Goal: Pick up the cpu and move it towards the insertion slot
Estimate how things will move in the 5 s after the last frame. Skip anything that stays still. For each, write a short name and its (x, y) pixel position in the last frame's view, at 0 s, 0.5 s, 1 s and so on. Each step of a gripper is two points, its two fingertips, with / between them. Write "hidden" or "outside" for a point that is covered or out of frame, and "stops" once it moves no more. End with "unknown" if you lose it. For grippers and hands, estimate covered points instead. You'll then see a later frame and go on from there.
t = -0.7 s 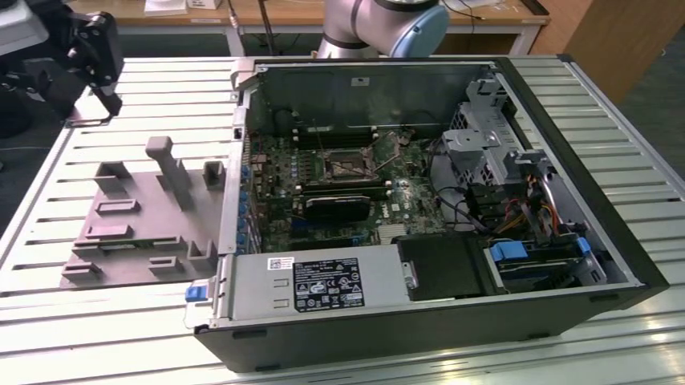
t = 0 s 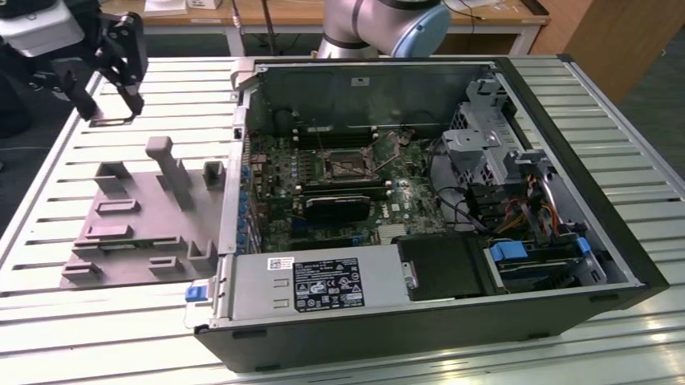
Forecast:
silver square CPU: (112, 109) (131, 108) (149, 108) (165, 107) (181, 107) (197, 106) (214, 106) (233, 105) (251, 104) (270, 104) (288, 103)
gripper: (147, 117)/(105, 120) (167, 116)/(125, 119) (184, 116)/(143, 119) (201, 115)/(160, 118) (218, 115)/(177, 118) (234, 115)/(194, 117) (251, 114)/(210, 117) (268, 114)/(229, 116) (288, 113)/(249, 116) (305, 113)/(266, 115) (324, 112)/(285, 115)

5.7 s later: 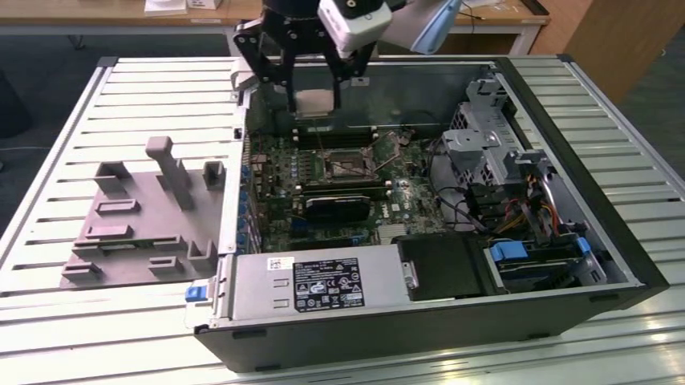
silver square CPU: (314, 103) (329, 102) (345, 102) (354, 101) (359, 99) (362, 95) (363, 91) (362, 86) (362, 82) (362, 77) (362, 74)
gripper: (349, 112)/(311, 114) (366, 111)/(328, 114) (380, 112)/(342, 114) (386, 111)/(349, 113) (389, 108)/(353, 110) (391, 105)/(356, 106) (391, 98)/(357, 100) (390, 92)/(356, 93) (389, 87)/(356, 88) (388, 83)/(355, 84) (389, 81)/(356, 82)

